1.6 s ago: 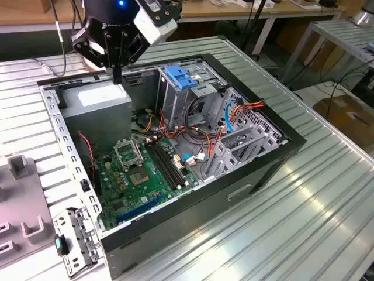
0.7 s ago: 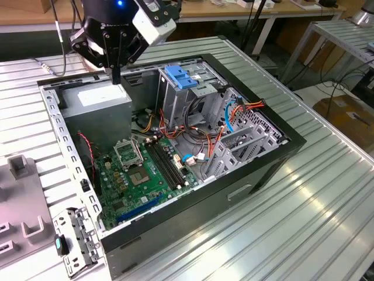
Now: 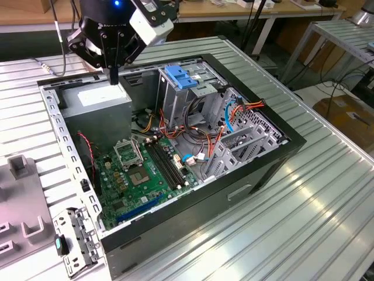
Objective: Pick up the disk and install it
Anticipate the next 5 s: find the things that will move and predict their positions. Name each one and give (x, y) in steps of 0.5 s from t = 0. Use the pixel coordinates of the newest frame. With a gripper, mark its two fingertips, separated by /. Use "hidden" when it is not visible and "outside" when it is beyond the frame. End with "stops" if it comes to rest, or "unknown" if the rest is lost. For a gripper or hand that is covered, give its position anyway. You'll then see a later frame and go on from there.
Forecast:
gripper: (115, 85)/(115, 85) (114, 85)/(113, 85) (112, 85)/(112, 85) (111, 85)/(111, 85) (110, 86)/(110, 86) (109, 86)/(109, 86) (108, 86)/(107, 86) (107, 86)/(106, 86) (106, 87)/(105, 87) stops

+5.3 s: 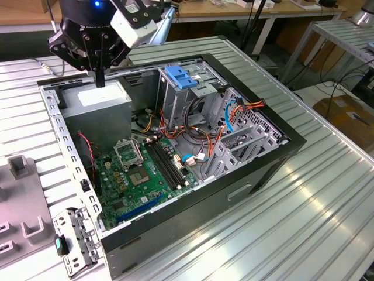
gripper: (102, 87)/(102, 87) (101, 88)/(101, 88) (100, 88)/(100, 88) (98, 88)/(98, 88) (97, 89)/(97, 89) (96, 89)/(96, 89) (95, 89)/(94, 89) (93, 89)/(93, 90) (92, 90)/(92, 90) (90, 90)/(90, 90) (88, 91)/(88, 91)

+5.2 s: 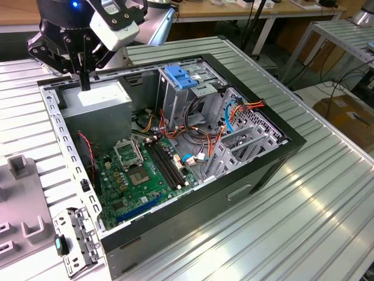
gripper: (87, 91)/(87, 91) (85, 91)/(85, 91) (83, 92)/(83, 92) (82, 92)/(81, 92) (79, 93)/(78, 93) (75, 94)/(75, 94) (72, 94)/(72, 94) (69, 95)/(69, 95) (65, 96)/(64, 96) (61, 97)/(60, 97) (56, 98)/(55, 98)

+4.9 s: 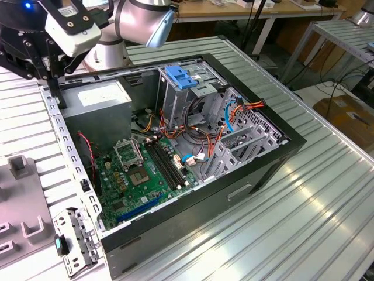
gripper: (57, 97)/(57, 98) (52, 99)/(51, 99) (47, 100)/(46, 100) (40, 101)/(40, 101) (35, 102)/(35, 102) (33, 103)/(33, 103) (33, 103)/(33, 103) (32, 103)/(31, 103) (29, 104)/(28, 104) (24, 104)/(23, 105) (17, 105)/(17, 105)

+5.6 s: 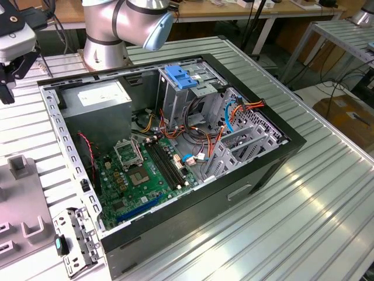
gripper: (11, 105)/(11, 105) (4, 105)/(4, 105) (1, 106)/(0, 106) (0, 106)/outside (0, 106)/outside outside outside outside outside outside outside

